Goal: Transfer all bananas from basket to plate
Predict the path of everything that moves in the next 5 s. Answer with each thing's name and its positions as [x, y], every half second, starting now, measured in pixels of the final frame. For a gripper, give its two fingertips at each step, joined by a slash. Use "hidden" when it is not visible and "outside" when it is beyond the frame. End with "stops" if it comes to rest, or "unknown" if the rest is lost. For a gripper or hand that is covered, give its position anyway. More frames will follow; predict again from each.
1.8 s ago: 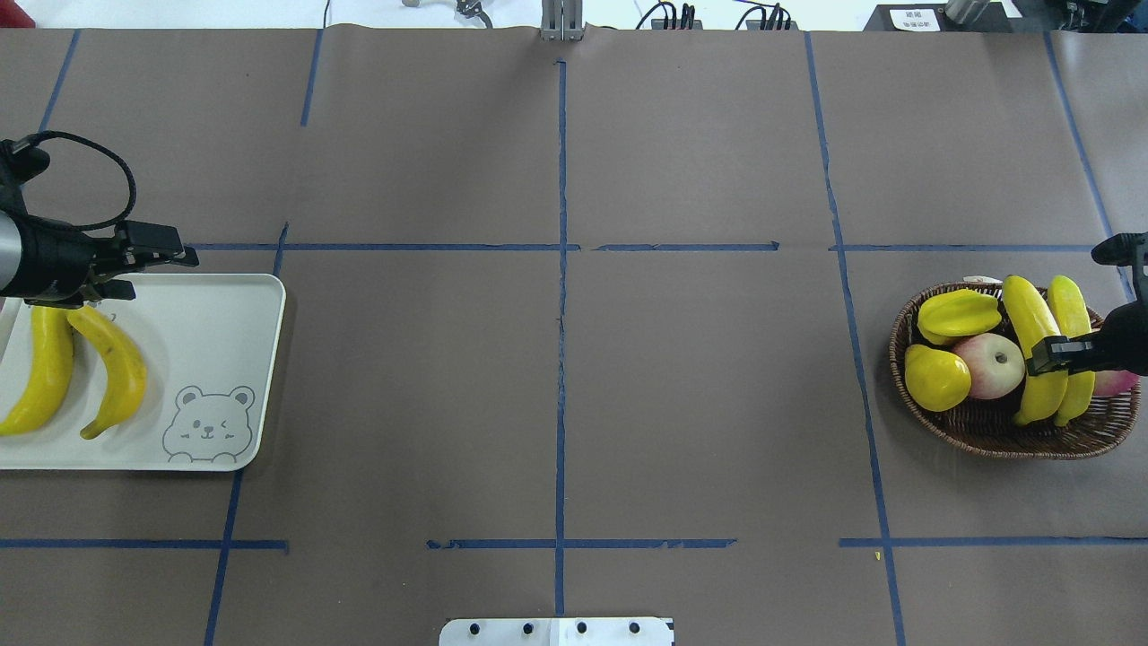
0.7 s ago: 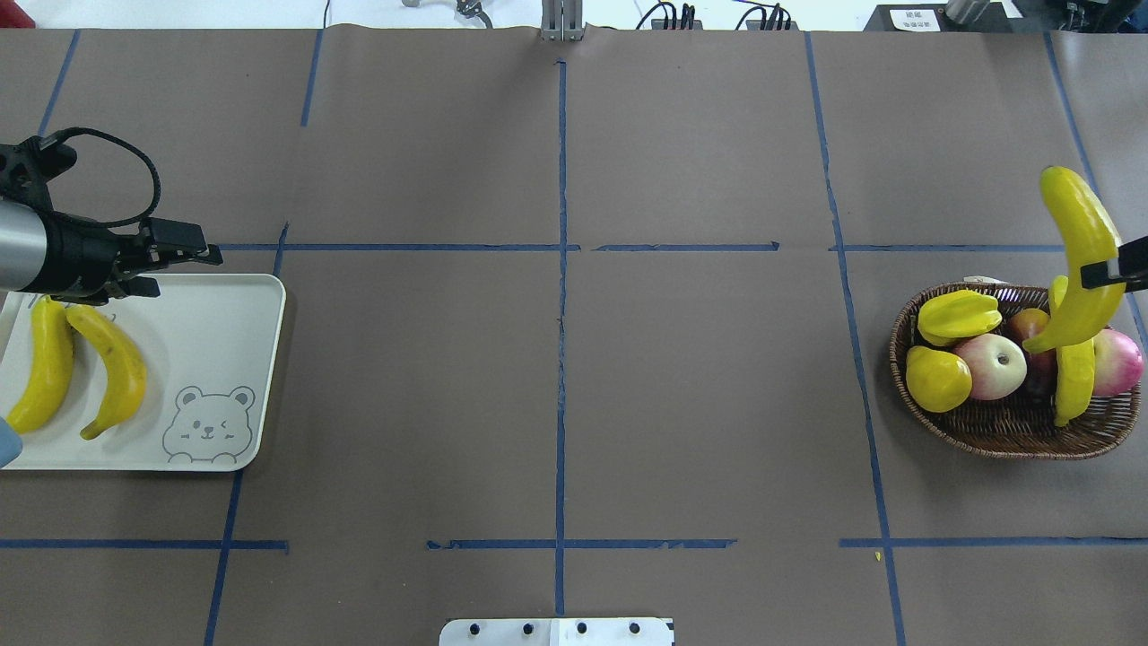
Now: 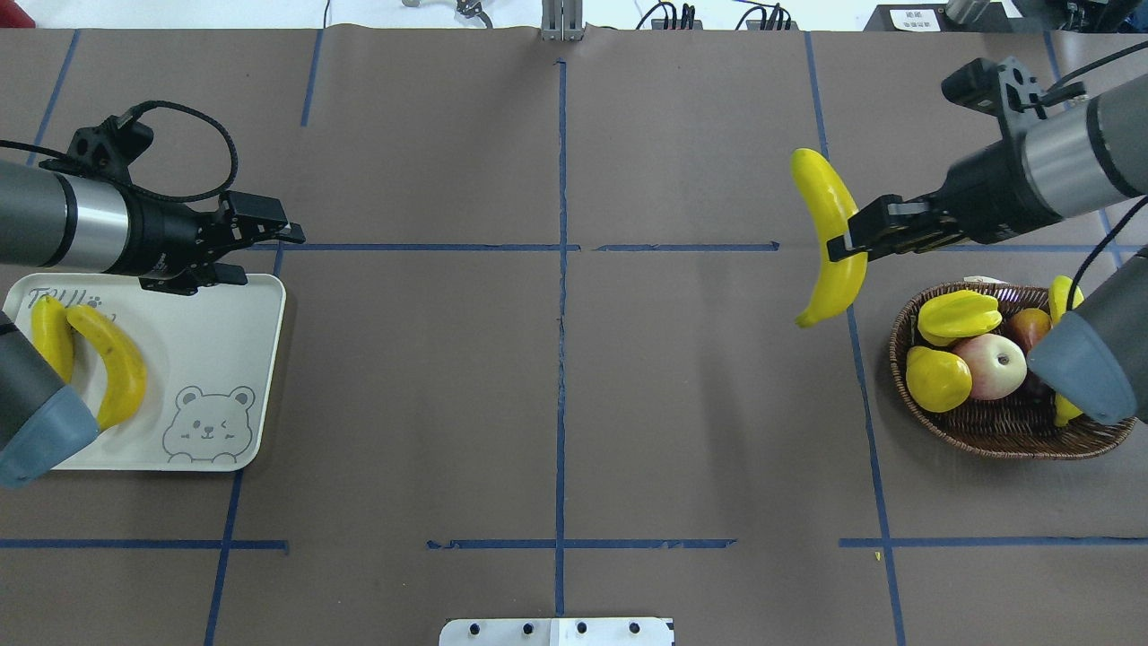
plump yellow banana: [832, 237] [667, 248] [559, 295] [538, 319] [532, 335] [528, 350] [519, 363] [465, 345] [370, 330] [242, 326] [205, 337]
robot's left gripper: [247, 274]/[300, 237] [346, 281]/[394, 235] [405, 274]/[454, 226] [460, 288]/[510, 244] [494, 315]/[547, 273] [502, 315]/[553, 276] [523, 319]/[546, 303] [507, 316]/[529, 300] [367, 283]/[391, 272] [230, 308]/[257, 301] [165, 332]/[192, 324]
robot's right gripper: [824, 253]/[848, 254] [655, 269]/[683, 269] [553, 325]/[583, 323] [531, 353]/[561, 349] [524, 359]/[555, 355] [518, 364]/[549, 360] [513, 372]/[546, 367] [500, 375]/[576, 363] [530, 364]/[605, 355] [547, 355]/[620, 349] [550, 346]/[623, 346]

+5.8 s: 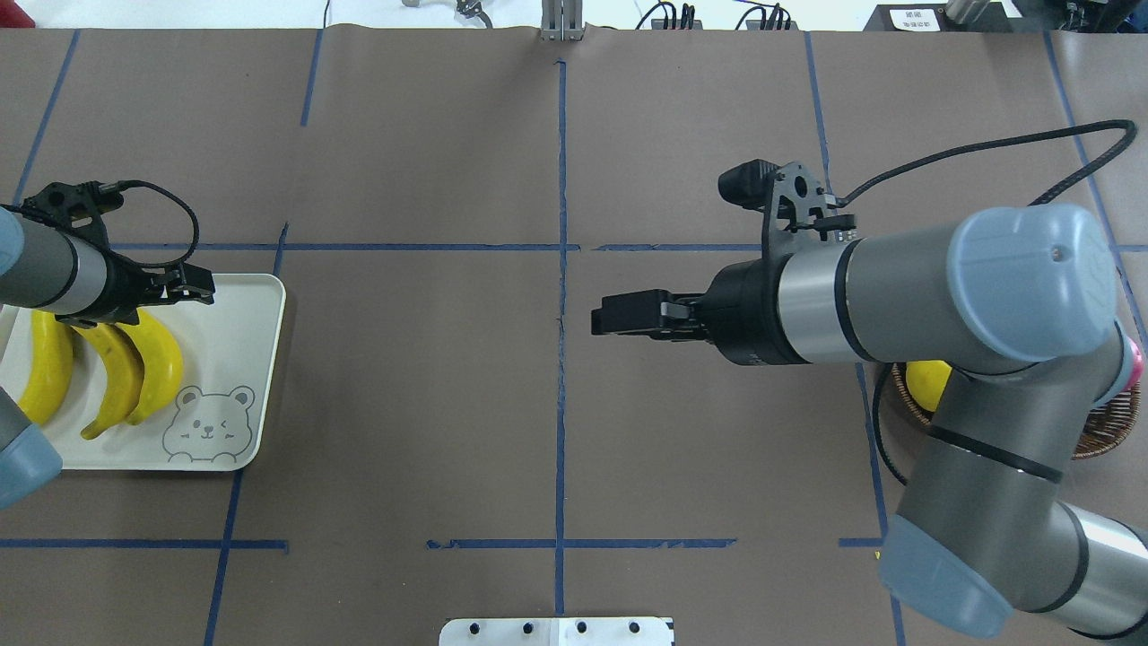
slender yellow banana: hidden [1073, 350] [1073, 350] [1073, 350] [1073, 350] [1073, 350] [1073, 350] [1073, 350] [1085, 348] [1105, 337] [1072, 284]
robot's left gripper: [138, 316]/[207, 297] [213, 295]/[278, 267] [249, 284]/[312, 248] [269, 294]/[331, 256] [297, 306]/[358, 266] [306, 302]/[367, 262] stops
robot's right gripper: [604, 322]/[676, 328] [810, 307]/[881, 318] [954, 312]/[1036, 316] [1006, 324]/[1094, 325] [1032, 331]/[1120, 332] [1042, 344]/[1130, 345] [1041, 350]/[1117, 351] [1055, 356]/[1110, 356] [1067, 358]/[1100, 357] [1102, 352]/[1137, 349] [1080, 295]/[1111, 293]

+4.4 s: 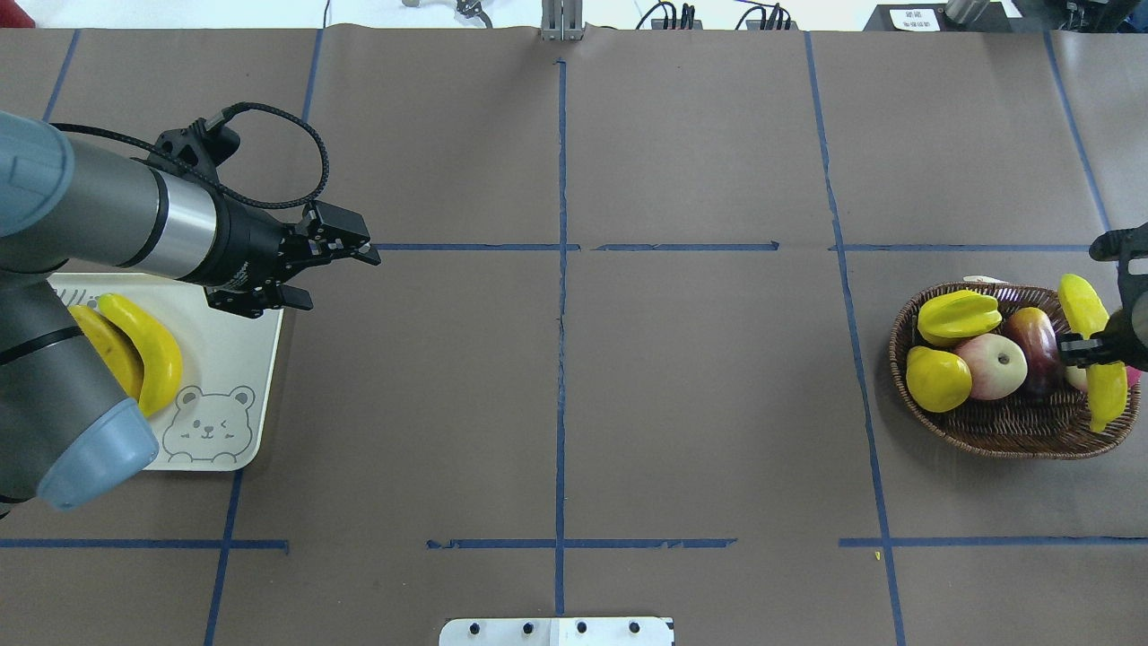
slender yellow banana: [1098, 350] [1103, 300] [980, 243] [730, 285] [582, 334] [545, 363] [535, 372] [536, 375] [494, 361] [423, 350] [280, 352]
robot's left gripper: [312, 299]/[373, 258] [313, 298]/[374, 258] [325, 293]/[387, 252] [384, 296]/[437, 243] [446, 298]/[495, 237] [495, 327]/[544, 266] [512, 348]/[560, 290] [532, 335]/[551, 313] [521, 330]/[540, 308] [424, 308]/[445, 291] [281, 323]/[304, 309]
robot's right gripper: [1083, 358]/[1118, 356] [1106, 313]/[1139, 310] [967, 245]/[992, 245] [701, 281]/[726, 285] [562, 358]/[589, 360] [528, 382]/[557, 383] [522, 385]/[550, 386] [519, 388]/[556, 389] [509, 384]/[584, 387] [565, 354]/[636, 362] [611, 338]/[678, 348]

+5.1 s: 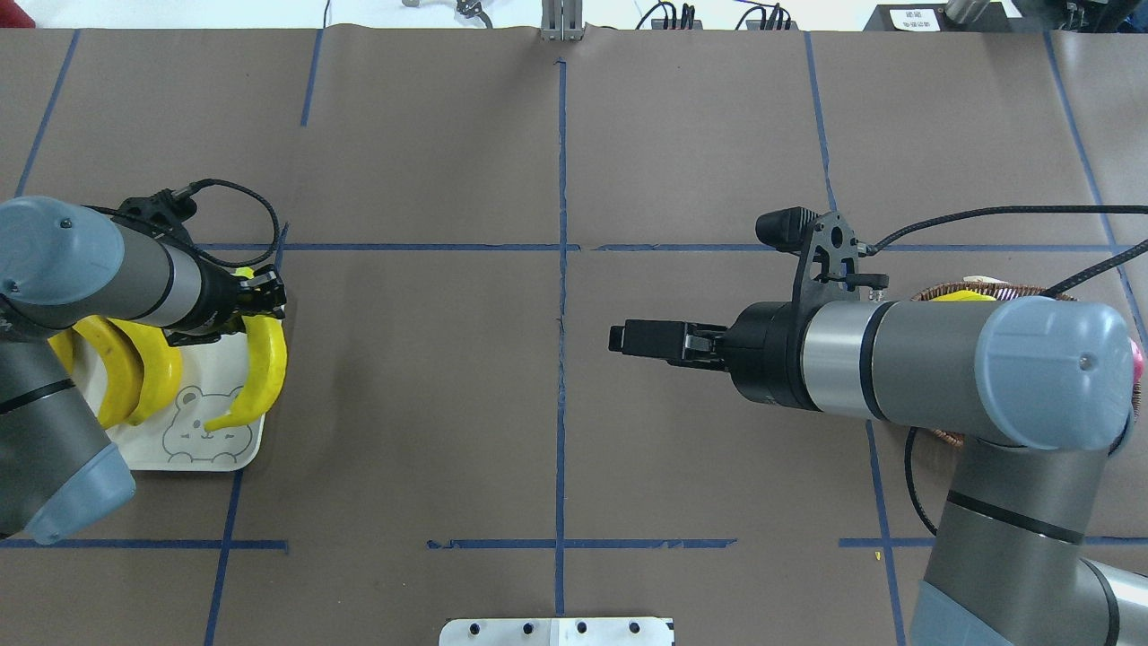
slender yellow banana: [258, 352] [222, 356] [217, 368] stops
robot's left gripper: [263, 324]/[286, 311] [213, 331]/[236, 319] [182, 321]/[240, 294] [105, 260]/[181, 245] outside outside outside outside outside stops
robot's right gripper: [613, 338]/[681, 348] [619, 336]/[687, 347] [661, 314]/[728, 327] [802, 258]/[876, 262] [996, 200]/[1069, 183] outside outside outside outside outside outside

